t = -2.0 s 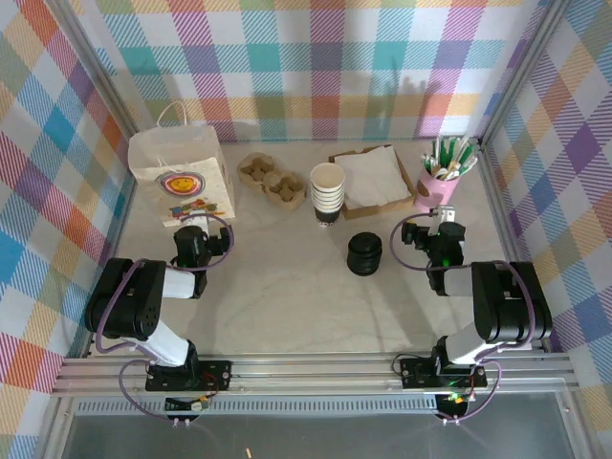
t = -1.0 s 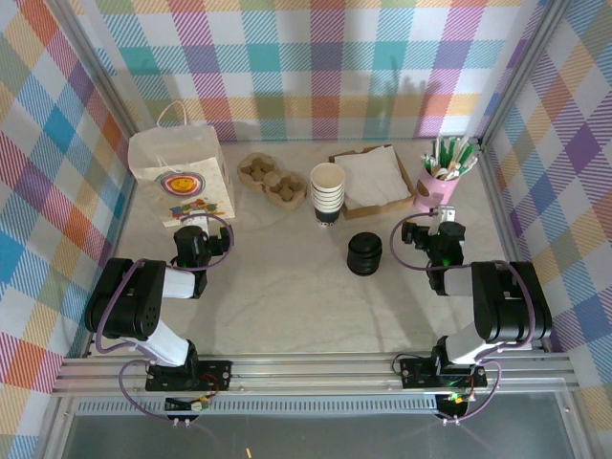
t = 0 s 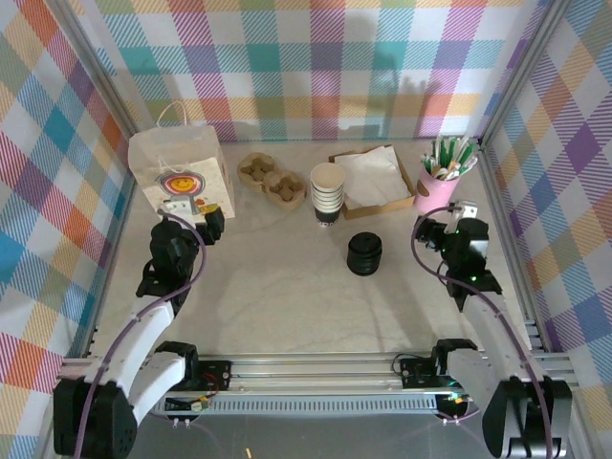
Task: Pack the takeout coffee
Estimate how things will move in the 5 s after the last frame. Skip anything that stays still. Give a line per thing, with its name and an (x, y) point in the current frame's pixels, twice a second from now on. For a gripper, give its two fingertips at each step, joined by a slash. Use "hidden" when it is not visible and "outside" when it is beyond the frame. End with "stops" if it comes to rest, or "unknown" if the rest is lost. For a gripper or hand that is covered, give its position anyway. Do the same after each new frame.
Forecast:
robot's left gripper: (186, 209)/(214, 207) (244, 178)/(266, 177) (289, 182)/(309, 178) (301, 178)/(320, 174) (305, 178)/(318, 175) (307, 178)/(315, 176) (308, 181)/(313, 180) (309, 179)/(310, 179) (308, 181)/(313, 180) (310, 179)/(310, 179) (311, 174)/(311, 174)
robot's right gripper: (423, 218)/(449, 222) (409, 221)/(432, 228) (392, 235)/(412, 240) (383, 234)/(403, 239) (381, 232)/(400, 238) stops

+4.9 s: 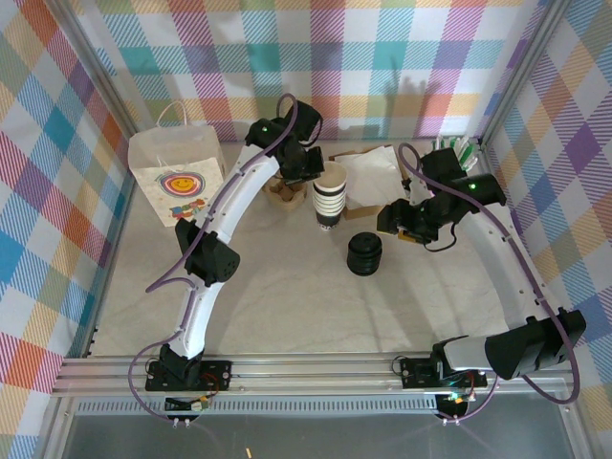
paper coffee cup: (329, 184) (319, 164) (297, 195) (273, 239) (277, 269) (299, 266) (315, 263) (316, 256) stops
robot's left gripper: (312, 176)/(312, 176) (299, 156)/(299, 156) (265, 164)/(265, 164) (229, 229)/(229, 229) (258, 261)/(258, 261) (291, 254)/(291, 254) (298, 256)/(298, 256) (301, 246)/(301, 246) (298, 245)/(298, 245) (291, 244)/(303, 243) (276, 216)/(294, 216)
robot's right gripper: (379, 230)/(398, 236) (381, 225)/(400, 231) (380, 223)/(398, 227) (358, 209)/(377, 210) (359, 224)/(378, 223) (364, 236)/(383, 236) (369, 243)/(388, 243) (368, 244)/(388, 244) (367, 243)/(387, 244) (365, 237)/(385, 237) (357, 239)/(381, 232)

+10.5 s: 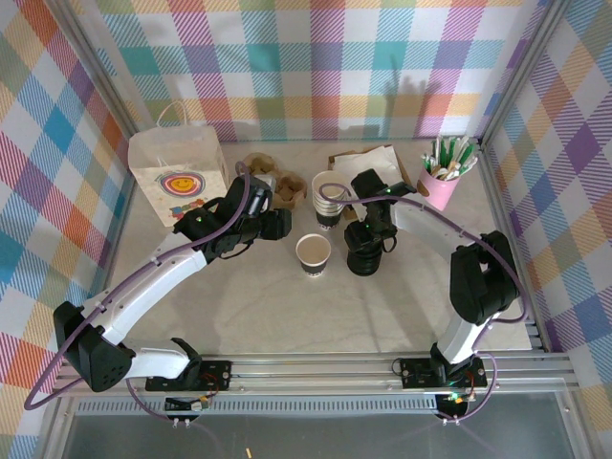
black cup lid: (364, 242) (366, 239) (369, 235) (358, 236) (337, 242) (322, 246) (316, 248) stops
robot's left gripper: (265, 217)/(285, 219) (266, 215)/(286, 217) (260, 218)/(281, 218) (253, 226)/(274, 223) (251, 233)/(272, 229) (243, 238)/(264, 234) stops
robot's right gripper: (356, 244)/(375, 236) (357, 240)/(377, 232) (361, 235)/(381, 228) (355, 235)/(375, 227) (329, 241)/(347, 230) (313, 246)/(330, 233) (307, 248)/(323, 234) stops

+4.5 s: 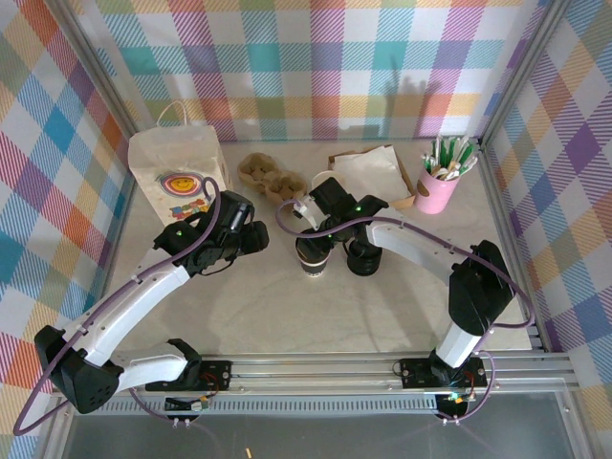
robot's left gripper: (239, 239)/(259, 234) (239, 239)/(260, 234) (240, 239)/(260, 235) (240, 239)/(260, 235) (240, 239)/(260, 235) (240, 239)/(260, 235) (240, 240)/(261, 235) (263, 251)/(276, 245) (283, 256)/(292, 249) (287, 256)/(294, 251) (291, 257)/(297, 251)
robot's right gripper: (305, 248)/(319, 234) (305, 250)/(320, 235) (304, 251)/(320, 235) (305, 252)/(320, 236) (306, 254)/(321, 238) (305, 256)/(321, 239) (304, 256)/(322, 236) (311, 245)/(328, 232) (311, 247)/(330, 238) (307, 250)/(327, 241) (307, 252)/(327, 244)

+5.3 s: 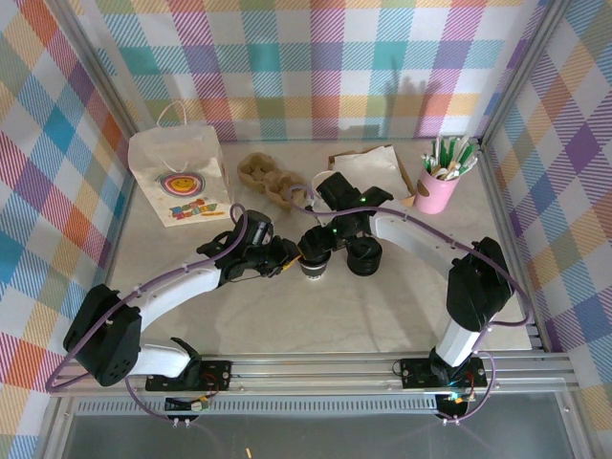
robot's left gripper: (293, 259)/(298, 254) (294, 259)/(298, 255) (294, 260)/(298, 256) (292, 257)/(298, 253) (285, 252)/(292, 247) (262, 255)/(271, 250) (258, 257)/(267, 252) (257, 259)/(266, 254) (257, 261)/(266, 256) (259, 260)/(269, 255) (283, 253)/(290, 249)
robot's right gripper: (307, 254)/(326, 246) (307, 254)/(327, 246) (307, 254)/(327, 246) (309, 256)/(330, 248) (309, 255)/(331, 242) (307, 257)/(325, 233) (309, 261)/(324, 238) (311, 255)/(327, 239) (310, 254)/(331, 243) (309, 254)/(337, 243) (334, 236)/(351, 233)

